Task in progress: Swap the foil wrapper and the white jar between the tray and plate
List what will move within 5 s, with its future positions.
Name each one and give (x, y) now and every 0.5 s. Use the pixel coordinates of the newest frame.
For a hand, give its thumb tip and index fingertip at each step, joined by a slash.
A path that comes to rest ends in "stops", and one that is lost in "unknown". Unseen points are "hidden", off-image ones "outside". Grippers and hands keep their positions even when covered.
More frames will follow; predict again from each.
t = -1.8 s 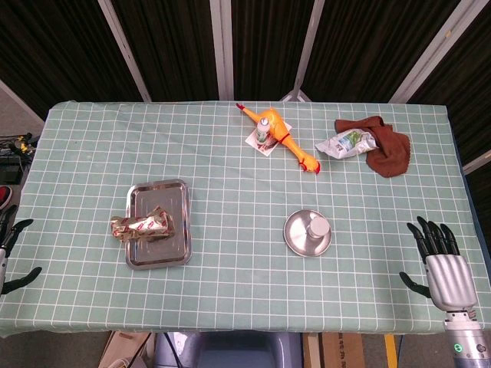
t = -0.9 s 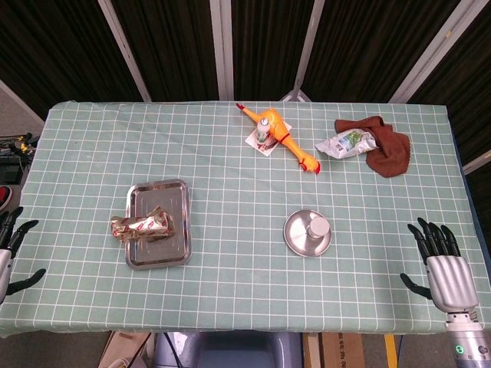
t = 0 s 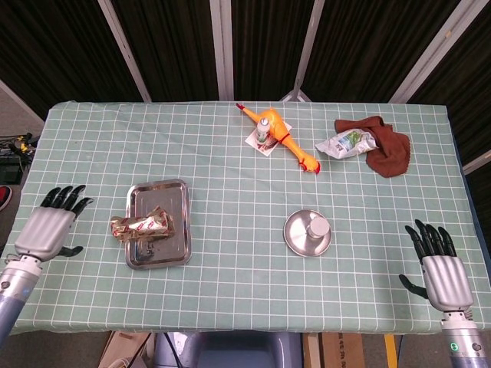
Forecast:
gold foil wrapper: (142, 225) (142, 225) (142, 225) (145, 223) (147, 216) (175, 200) (210, 188) (223, 195) stops
left robot hand: (82, 248)/(93, 200) (113, 247)/(125, 204) (141, 246)/(154, 207) (147, 238)/(158, 209) (152, 227)/(162, 207) (179, 212)/(189, 193) (213, 198)/(225, 180) (224, 209)/(240, 182) (204, 205)/(219, 171) (134, 209)/(139, 169) (48, 229)/(39, 187)
right robot hand: (400, 275)/(406, 226) (403, 274)/(409, 225) (405, 273)/(412, 224) (406, 272)/(414, 223) (406, 271)/(416, 223) (410, 269)/(421, 221) (418, 265)/(430, 218) (422, 263)/(436, 216) (413, 265)/(424, 218) (383, 261)/(388, 212) (336, 247)/(334, 200)

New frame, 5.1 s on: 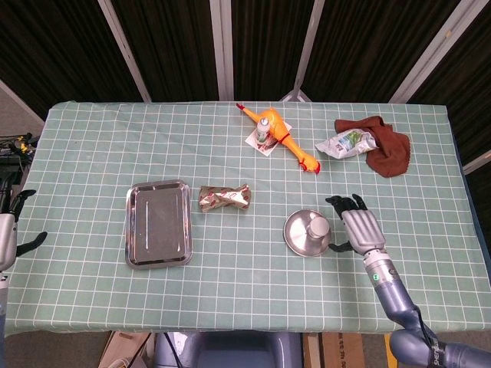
white jar: (318, 228) (318, 228) (318, 228) (318, 228) (318, 228) (314, 227) (293, 228) (259, 239) (250, 244) stops
left robot hand: (46, 233)/(36, 191) (45, 232)/(32, 192) (43, 232)/(29, 191) (44, 232)/(29, 191) (44, 232)/(29, 192) (43, 232)/(28, 192) (40, 231)/(25, 191) (37, 230)/(22, 191) (40, 234)/(29, 195) (41, 235)/(30, 193) (41, 234)/(29, 191)
right robot hand: (329, 245)/(326, 200) (315, 247)/(307, 207) (314, 242)/(307, 208) (311, 241)/(305, 209) (310, 240)/(307, 212) (306, 238)/(305, 213) (285, 239)/(282, 216) (252, 251)/(247, 228) (244, 255)/(239, 234) (243, 259)/(233, 236) (242, 247)/(232, 212)

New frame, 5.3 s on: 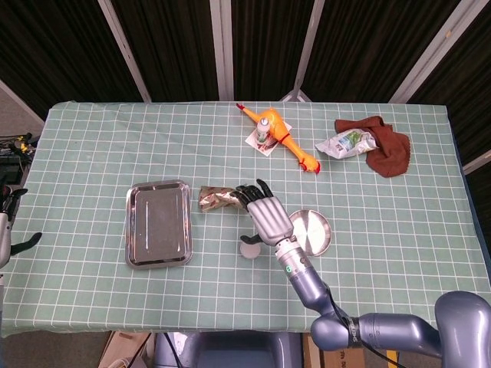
gold foil wrapper: (225, 198) (225, 198) (222, 198) (224, 195) (228, 188) (269, 192) (315, 208) (321, 226) (308, 233) (303, 234) (303, 236)
left robot hand: (41, 233)/(28, 190) (37, 232)/(21, 189) (39, 232)/(25, 189) (40, 231)/(26, 188) (37, 230)/(22, 187) (43, 232)/(29, 189) (48, 233)/(37, 190) (50, 233)/(39, 191) (49, 233)/(37, 190) (48, 232)/(35, 190) (51, 234)/(40, 191)
right robot hand: (241, 238)/(232, 194) (236, 219)/(228, 176) (230, 217)/(225, 182) (230, 210)/(229, 186) (236, 202)/(236, 183) (280, 208)/(279, 187) (326, 226)/(326, 205) (332, 243)/(333, 223) (320, 249)/(318, 228) (314, 250)/(309, 223) (320, 255)/(313, 219)

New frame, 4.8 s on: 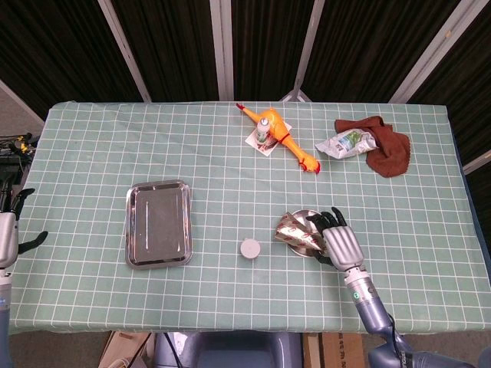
white jar: (250, 248) (250, 248) (250, 248) (250, 248) (250, 248) (250, 248) (250, 248) (250, 248) (248, 247) (243, 244) (218, 233)
left robot hand: (47, 232)/(35, 189) (57, 235)/(48, 193) (109, 229)/(114, 186) (173, 250)/(191, 212) (215, 263)/(239, 229) (240, 265)/(263, 235) (251, 265)/(272, 239) (252, 264)/(270, 243) (252, 261)/(265, 245) (249, 256)/(259, 241) (226, 243)/(235, 227)
right robot hand: (314, 252)/(306, 219) (328, 260)/(323, 219) (387, 247)/(394, 199) (398, 256)/(406, 209) (402, 260)/(413, 213) (403, 259)/(417, 212) (405, 258)/(420, 211) (406, 257)/(424, 210) (407, 257)/(428, 209) stops

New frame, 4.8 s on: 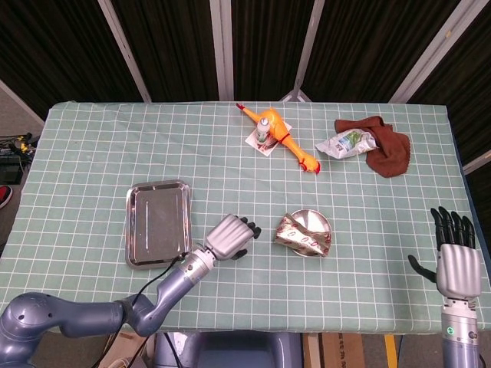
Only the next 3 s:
white jar: (240, 239) (184, 223) (142, 220) (138, 226) (147, 228) stops
left robot hand: (247, 251)/(256, 235) (195, 232)/(204, 216) (154, 227)/(161, 211) (149, 233)/(154, 218) (153, 240)/(160, 219) (136, 239)/(146, 209) (85, 251)/(89, 214)
right robot hand: (409, 256)/(432, 209) (406, 257)/(428, 210) (405, 257)/(427, 210) (405, 257)/(428, 210) (405, 257)/(428, 211) (405, 259)/(425, 212) (396, 267)/(407, 218)

